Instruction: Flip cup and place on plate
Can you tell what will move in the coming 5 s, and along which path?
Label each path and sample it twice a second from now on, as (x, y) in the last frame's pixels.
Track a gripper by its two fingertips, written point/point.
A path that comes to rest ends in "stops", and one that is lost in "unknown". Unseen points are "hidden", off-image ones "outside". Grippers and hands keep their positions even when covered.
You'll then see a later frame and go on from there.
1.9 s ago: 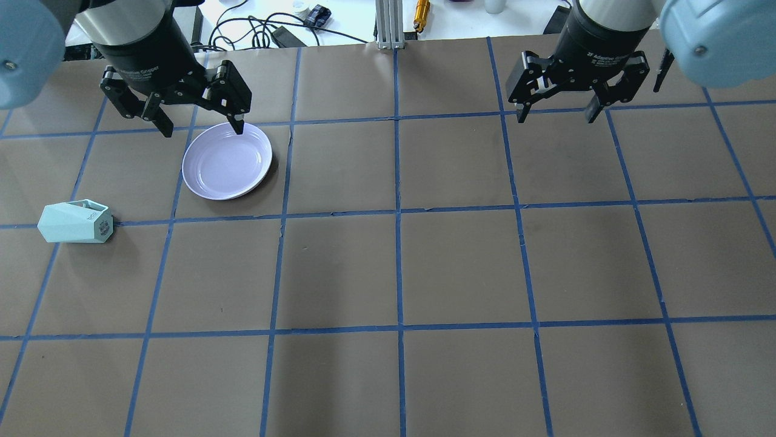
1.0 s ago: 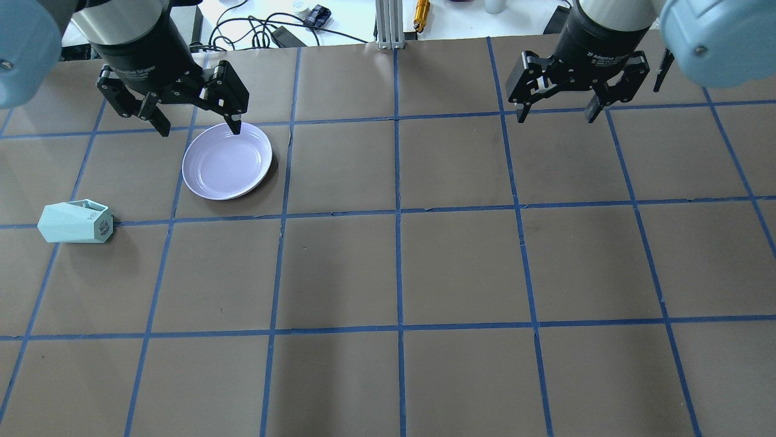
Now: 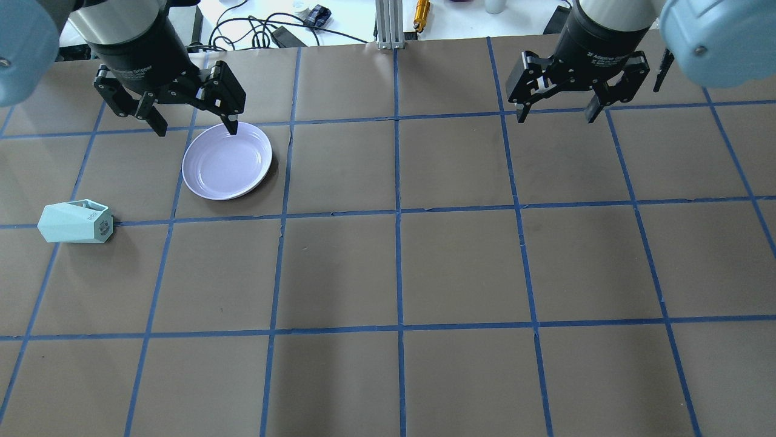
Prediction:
robot's left gripper: (169, 132)/(234, 131) (141, 136)/(204, 132) (70, 152)/(128, 149) (23, 176)/(68, 173) (9, 185)/(44, 181) (12, 195)/(37, 189) (23, 211)/(38, 201) (40, 221)/(45, 209) (60, 227)/(57, 214) (64, 224)/(62, 217) (60, 220)/(60, 218)

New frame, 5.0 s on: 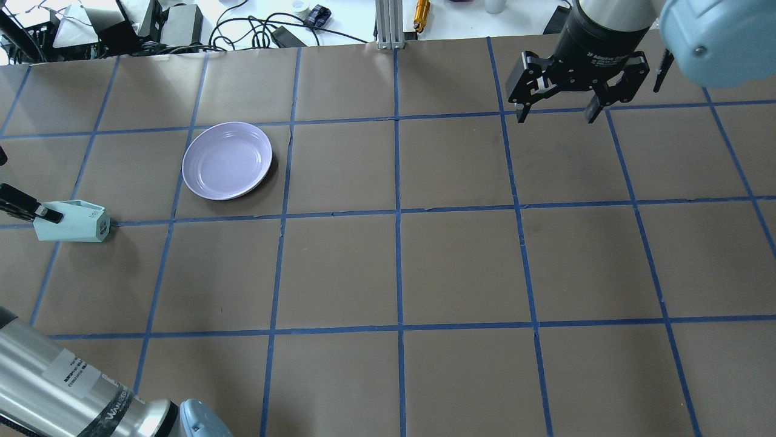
mint green faceted cup: (72, 221) (52, 208) (54, 188) (78, 182) (115, 179) (148, 160) (180, 140) (201, 139) (210, 145) (215, 154) (216, 155)
robot's left gripper: (61, 220)/(60, 219) (42, 206)/(41, 205) (38, 184)/(38, 183) (66, 185)/(66, 184) (119, 174)/(120, 173) (158, 153)/(159, 154) (195, 139)/(196, 140) (213, 140)/(215, 141) (223, 146)/(224, 147) (225, 154)/(227, 155) (213, 142)/(231, 151)

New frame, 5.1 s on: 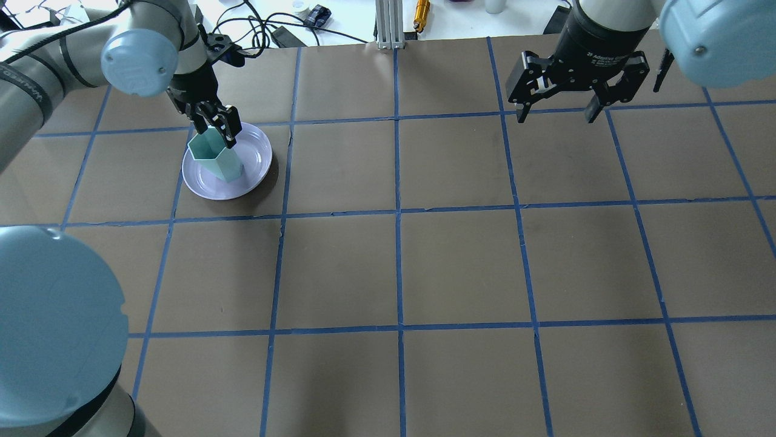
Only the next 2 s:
robot's left gripper: (206, 133)/(231, 145) (186, 116)/(233, 128) (197, 137)/(256, 137) (195, 161)/(256, 160) (186, 166)/(248, 166)

